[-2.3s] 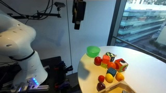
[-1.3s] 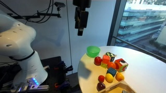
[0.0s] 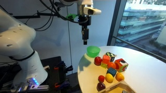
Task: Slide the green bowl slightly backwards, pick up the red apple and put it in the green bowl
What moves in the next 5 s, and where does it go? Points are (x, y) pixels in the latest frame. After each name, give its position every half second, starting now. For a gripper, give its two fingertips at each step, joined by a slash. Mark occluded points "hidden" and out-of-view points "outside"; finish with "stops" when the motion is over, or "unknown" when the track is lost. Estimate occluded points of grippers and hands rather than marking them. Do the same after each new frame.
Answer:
gripper: (85, 45)/(84, 40) (86, 46)/(86, 42) (86, 47)/(86, 42) (86, 48)/(86, 43) (86, 50)/(86, 45) (87, 53)/(88, 48) (88, 54)/(90, 49) (90, 54)/(91, 49) (90, 54)/(92, 50) (91, 55)/(92, 51) (90, 57)/(92, 53)

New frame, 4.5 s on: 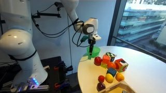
green bowl: (93, 51) (93, 52) (93, 52) (92, 53) (91, 53) (90, 54) (88, 55) stops
gripper: (91, 55)/(92, 51) (90, 57)/(92, 53) (90, 58)/(91, 54) (88, 59)/(89, 55) (85, 60)/(87, 56) (83, 61)/(85, 57) (81, 62)/(84, 58) (82, 60)/(85, 56) (85, 58)/(87, 54) (89, 57)/(92, 52) (94, 59)/(95, 54)

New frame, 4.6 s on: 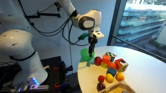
red apple: (98, 61) (98, 61) (98, 61) (98, 61) (98, 60) (99, 59) (99, 53) (97, 48) (92, 47) (87, 50) (86, 52)
gripper: (90, 57)/(92, 52) (94, 59)/(95, 54) (97, 61)/(98, 56) (98, 62)/(99, 56) (98, 62)/(99, 58) (98, 60)/(99, 56) (99, 55)/(100, 51) (97, 49)/(97, 45) (92, 48)/(92, 45) (87, 51)/(87, 47) (86, 54)/(86, 50)

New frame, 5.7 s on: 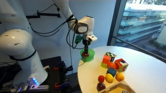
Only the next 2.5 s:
gripper: (85, 56)/(85, 52) (85, 57)/(85, 52) (85, 57)/(85, 52) (85, 55)/(85, 50) (83, 53)/(82, 48) (83, 49)/(82, 45)

